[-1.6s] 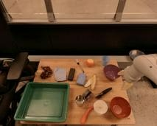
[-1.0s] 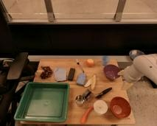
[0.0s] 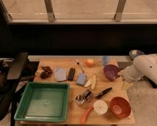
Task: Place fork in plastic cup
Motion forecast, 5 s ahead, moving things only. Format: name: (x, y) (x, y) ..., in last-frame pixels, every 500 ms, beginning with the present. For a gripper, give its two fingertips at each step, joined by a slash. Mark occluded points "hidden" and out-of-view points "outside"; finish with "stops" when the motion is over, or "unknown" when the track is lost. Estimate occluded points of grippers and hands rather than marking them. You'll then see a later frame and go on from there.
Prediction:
robot's right gripper: (122, 89)/(118, 74) (122, 89)/(118, 74) (122, 88)/(118, 74) (109, 82)/(109, 68) (99, 80)/(102, 67) (96, 78)/(100, 66) (85, 72)/(91, 62) (77, 72)/(84, 63) (77, 72)/(84, 63) (75, 73)/(82, 65) (74, 71)/(81, 64)

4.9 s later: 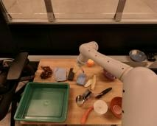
robot's right gripper: (74, 72)/(81, 64) (74, 70)/(80, 62) (73, 70)/(79, 63) (73, 70)/(79, 63) (73, 70)/(80, 63) (75, 69)/(81, 63) (76, 69)/(83, 64) (77, 70)/(83, 65) (79, 69)/(81, 67) (80, 69)/(80, 68) (80, 69)/(80, 68)

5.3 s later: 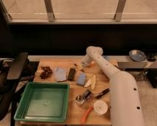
metal fork: (78, 67) (78, 67) (78, 67) (78, 67) (78, 67) (78, 67) (78, 67) (77, 68) (78, 67) (78, 67) (79, 63)
robot's right gripper: (80, 69)/(80, 69) (80, 69)/(80, 68) (80, 69)/(80, 68) (80, 69)/(80, 68) (79, 70)/(81, 68) (77, 71)/(83, 66) (77, 71)/(83, 66) (77, 71)/(83, 66) (79, 70)/(82, 67) (80, 69)/(81, 68) (79, 64)/(80, 64)

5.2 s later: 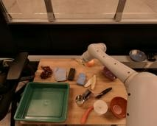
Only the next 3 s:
metal fork: (79, 62) (85, 58) (91, 57) (97, 55) (102, 54) (106, 54) (110, 54)
robot's right gripper: (79, 63)/(80, 62) (86, 59)/(87, 58) (97, 55)/(98, 55) (100, 55)/(101, 55) (100, 55)/(101, 55) (104, 54)/(105, 54) (111, 55)/(112, 55)

